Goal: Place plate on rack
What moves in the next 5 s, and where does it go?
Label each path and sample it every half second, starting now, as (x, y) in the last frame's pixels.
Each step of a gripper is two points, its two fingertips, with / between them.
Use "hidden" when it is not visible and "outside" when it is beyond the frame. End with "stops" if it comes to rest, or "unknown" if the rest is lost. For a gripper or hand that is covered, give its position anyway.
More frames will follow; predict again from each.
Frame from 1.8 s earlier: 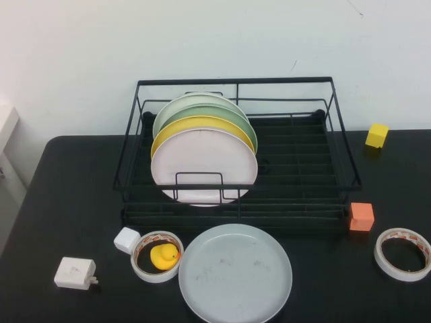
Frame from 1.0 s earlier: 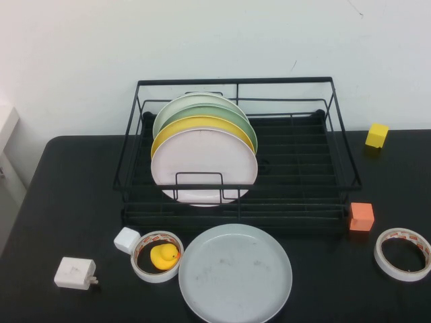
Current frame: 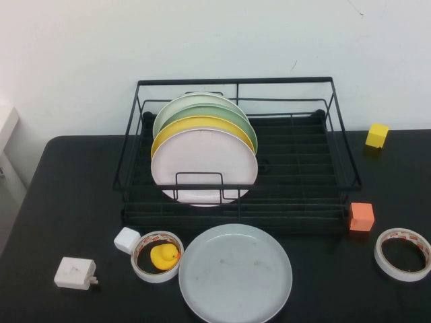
light grey plate: (235, 275) (235, 275) (235, 275) (235, 275) (235, 275) (235, 275) (235, 275) (235, 275) (235, 275) (235, 275) (231, 288)
robot's left gripper: outside outside outside outside (8, 296)/(8, 296) outside outside stops
robot's right gripper: outside outside outside outside outside (365, 313)/(365, 313) (294, 277)/(294, 277) (263, 274)/(281, 269) (276, 279)/(297, 275) (270, 281)/(292, 284) (282, 284)/(283, 284)

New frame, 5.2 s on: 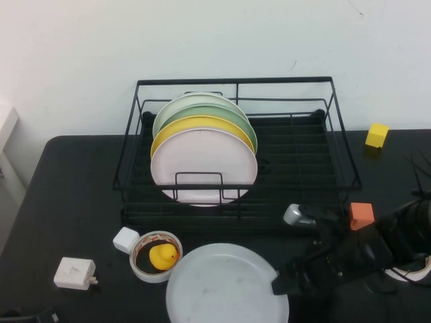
light grey plate: (228, 297) (185, 291) (166, 292) (157, 279) (114, 174) (155, 110) (192, 149) (193, 157) (196, 157) (197, 177) (197, 181)
robot's left gripper: outside (88, 315)/(116, 289) (106, 314)/(113, 311) (111, 305)/(117, 308) (21, 146)/(30, 150) (110, 85)/(115, 92) (165, 134)/(167, 141) (168, 137)/(170, 143) (173, 129)/(175, 136) (175, 138)/(184, 165) (154, 96)/(161, 111)
robot's right gripper: (274, 289)/(275, 289) (238, 260)/(238, 259) (224, 246)/(225, 246) (201, 232)/(212, 199) (276, 102)/(284, 69) (346, 248)/(345, 247) (366, 249)/(366, 249) (371, 242)/(371, 241) (374, 248)/(374, 247) (373, 252)/(373, 252) (387, 250)/(387, 250)

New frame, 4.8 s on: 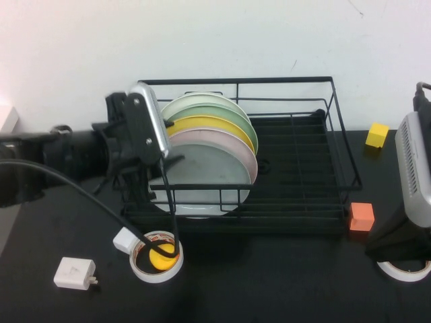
robot's left gripper: (172, 126)/(182, 154) (34, 16)/(34, 16) (7, 185)/(7, 185) (65, 266)/(65, 266) (64, 266)/(64, 266) (28, 262)/(28, 262) outside outside outside outside outside
robot's right gripper: (372, 252)/(372, 252) outside outside outside outside stops

